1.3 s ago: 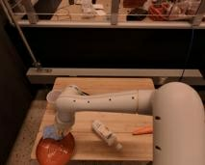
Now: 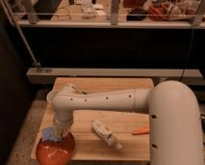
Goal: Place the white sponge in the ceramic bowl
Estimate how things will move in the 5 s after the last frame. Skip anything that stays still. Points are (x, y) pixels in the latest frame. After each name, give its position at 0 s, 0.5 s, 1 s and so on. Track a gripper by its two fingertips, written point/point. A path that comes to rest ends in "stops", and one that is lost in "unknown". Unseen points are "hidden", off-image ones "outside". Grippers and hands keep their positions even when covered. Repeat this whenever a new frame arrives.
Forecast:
robot's right gripper: (64, 137)/(60, 138) (64, 137)/(59, 138) (64, 136)/(59, 138) (63, 137)/(59, 138) (63, 137)/(58, 138) (63, 137)/(58, 138) (62, 137)/(58, 138) (62, 137)/(57, 138) (62, 137)/(57, 138) (63, 136)/(56, 139) (64, 136)/(54, 139)

